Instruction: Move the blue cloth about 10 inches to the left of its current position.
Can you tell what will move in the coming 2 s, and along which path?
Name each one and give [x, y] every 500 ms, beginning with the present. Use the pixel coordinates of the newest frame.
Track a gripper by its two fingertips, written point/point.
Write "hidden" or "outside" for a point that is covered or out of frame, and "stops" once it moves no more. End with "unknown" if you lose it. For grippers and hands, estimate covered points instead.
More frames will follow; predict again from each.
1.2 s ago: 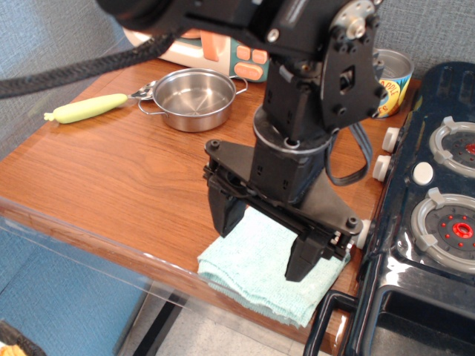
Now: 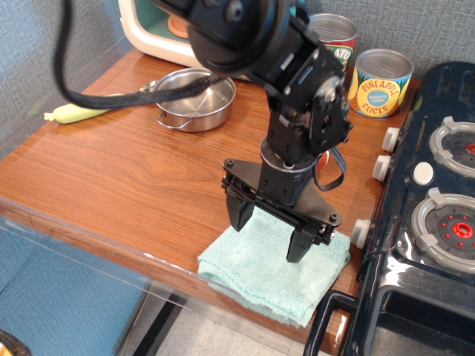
light blue cloth: [273, 266] [273, 261] [255, 242] [222, 225] [209, 220]
black robot gripper: [237, 230]/[292, 262] [248, 234]/[300, 261] [229, 213]/[278, 237] [199, 191]/[247, 211] [189, 156]/[240, 175]

